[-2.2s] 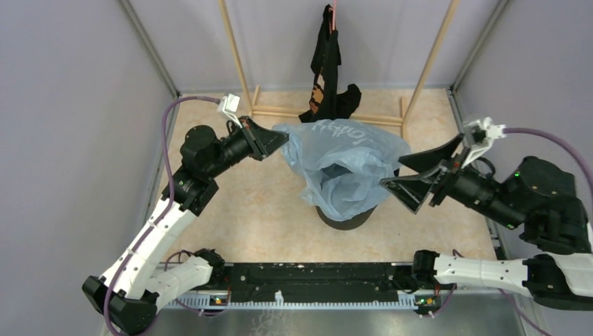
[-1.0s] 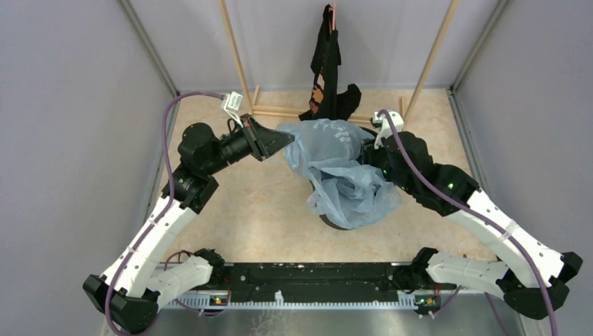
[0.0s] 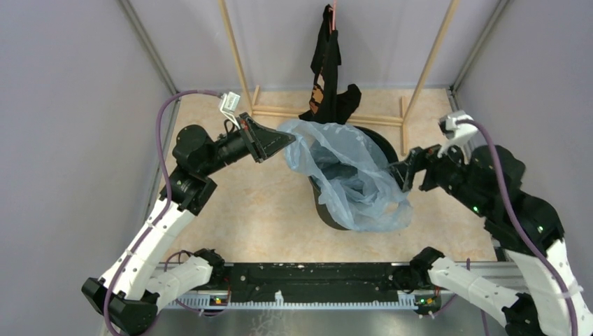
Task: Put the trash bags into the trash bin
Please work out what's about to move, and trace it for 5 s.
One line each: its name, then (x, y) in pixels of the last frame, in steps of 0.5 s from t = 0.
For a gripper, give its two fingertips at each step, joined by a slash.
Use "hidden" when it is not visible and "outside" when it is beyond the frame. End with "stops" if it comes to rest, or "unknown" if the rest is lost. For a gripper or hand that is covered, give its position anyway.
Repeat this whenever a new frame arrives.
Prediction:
light blue plastic trash bag: (348, 174) (347, 174) (348, 173) (349, 163) (359, 172) (352, 167) (346, 167) (358, 169) (349, 170) (330, 177) (333, 175)
robot's left gripper: (294, 135)/(294, 135) (294, 136)/(294, 136) (300, 137)/(300, 137) (333, 152)/(333, 152) (369, 178)/(369, 178) (356, 166)/(356, 166) (335, 164)/(335, 164) (367, 166)/(367, 166) (342, 166)/(342, 166) (310, 170)/(310, 170) (311, 175)/(311, 175)
robot's right gripper: (388, 163)/(415, 154) (400, 192)/(423, 181) (389, 180)/(394, 178) (369, 134)/(370, 134) (360, 154)/(360, 154) (359, 146)/(359, 146) (346, 169)/(346, 169) (362, 156)/(362, 156) (342, 181)/(342, 181) (311, 199)/(311, 199) (321, 175)/(321, 175)

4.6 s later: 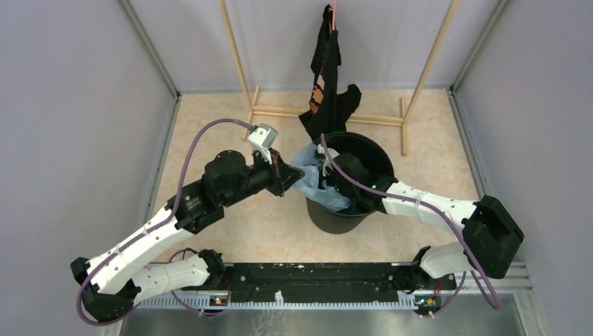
light blue plastic trash bag: (326, 178) (335, 175) (337, 175) (340, 177) (341, 177) (340, 177) (340, 179) (339, 180) (335, 180) stops
robot's left gripper: (304, 172)/(304, 172) (315, 173)/(315, 173) (300, 166)/(300, 166) (270, 157)/(292, 165) (297, 161)/(312, 166) (288, 146)/(288, 146) (270, 164)/(275, 165) (258, 166)/(278, 174) (277, 186)/(278, 187) (276, 191)/(277, 191) (275, 192)/(275, 192)
robot's right gripper: (308, 201)/(308, 201) (329, 165)/(330, 165) (374, 156)/(374, 156) (382, 164)/(382, 164) (381, 165)/(382, 165) (397, 164)/(398, 164) (404, 173)/(407, 173) (397, 172)/(414, 170) (373, 160)/(395, 151) (358, 157)/(386, 144) (356, 160)/(381, 140)

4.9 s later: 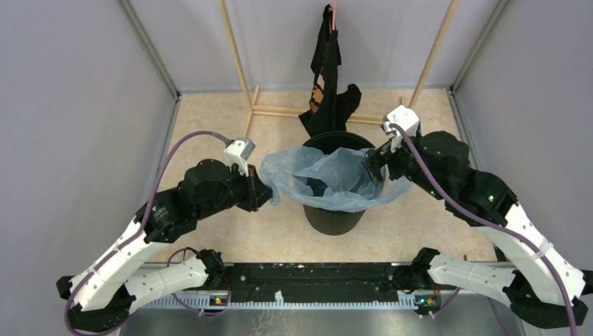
light blue plastic trash bag: (333, 178) (331, 178) (337, 177) (337, 174) (337, 176) (338, 176) (338, 176) (339, 175) (340, 172) (339, 167) (337, 161)
robot's left gripper: (275, 191)/(275, 191) (274, 194)/(274, 194) (272, 198)/(272, 198) (267, 188)/(270, 189) (247, 153)/(274, 171) (295, 141)/(311, 171) (296, 141)/(310, 166) (296, 145)/(311, 174) (291, 148)/(301, 162) (293, 144)/(303, 157) (296, 135)/(296, 135)
robot's right gripper: (361, 159)/(387, 140) (358, 151)/(370, 143) (372, 137)/(372, 137) (366, 128)/(366, 128) (367, 136)/(367, 136) (366, 137)/(366, 137) (366, 136)/(366, 136) (366, 136)/(366, 136) (372, 125)/(372, 125) stops

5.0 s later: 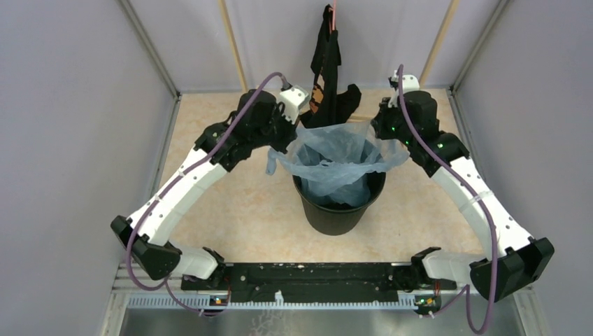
robot's left gripper: (296, 135)/(296, 135) (292, 159)/(292, 159) (282, 160)/(290, 164) (281, 168)/(291, 173) (284, 175)/(294, 179) (284, 176)/(293, 181) stops
robot's right gripper: (373, 121)/(373, 121) (371, 132)/(371, 132) (377, 131)/(390, 132) (384, 127)/(411, 131) (369, 141)/(382, 153) (374, 141)/(388, 156) (372, 140)/(382, 154) (386, 163)/(386, 163) (379, 180)/(379, 180) (392, 184)/(392, 184) (376, 195)/(376, 195)

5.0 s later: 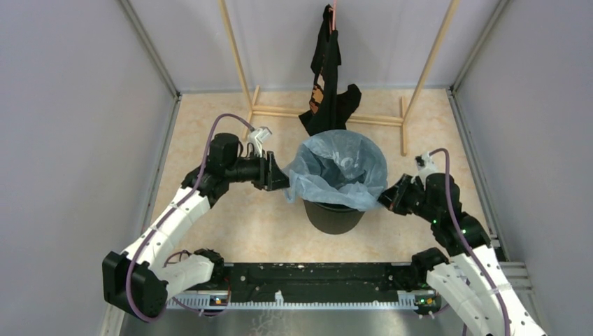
black round trash bin: (339, 180) (330, 175) stops
robot's left gripper: (286, 180)/(293, 182) (282, 182)/(292, 185) (263, 186)/(279, 190) (281, 199)/(288, 197) (287, 206)/(287, 206) (286, 216)/(286, 216) (286, 214)/(286, 214) (286, 210)/(286, 210) (287, 212)/(287, 212) stops
robot's right gripper: (375, 195)/(375, 195) (369, 181)/(369, 181) (372, 180)/(374, 181) (371, 182)/(373, 182) (371, 182)/(373, 183) (371, 183)/(373, 183) (374, 189)/(376, 190) (372, 194)/(374, 194) (365, 195)/(369, 196) (380, 180)/(393, 185) (349, 129)/(375, 124)

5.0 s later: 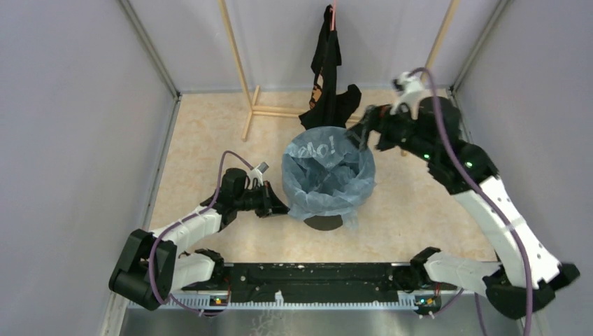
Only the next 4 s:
robot's left gripper: (290, 210)/(290, 210) (290, 210)/(290, 210) (290, 209)/(290, 209) (290, 210)/(290, 210) (290, 210)/(290, 210) (290, 209)/(290, 209) (290, 209)/(290, 209) (289, 210)/(291, 209) (277, 207)/(290, 205)
robot's right gripper: (342, 132)/(367, 126) (322, 161)/(333, 157) (319, 160)/(339, 154) (328, 181)/(343, 172) (328, 196)/(329, 195) (325, 202)/(326, 201) (321, 201)/(330, 196) (317, 188)/(336, 179) (348, 159)/(374, 145)

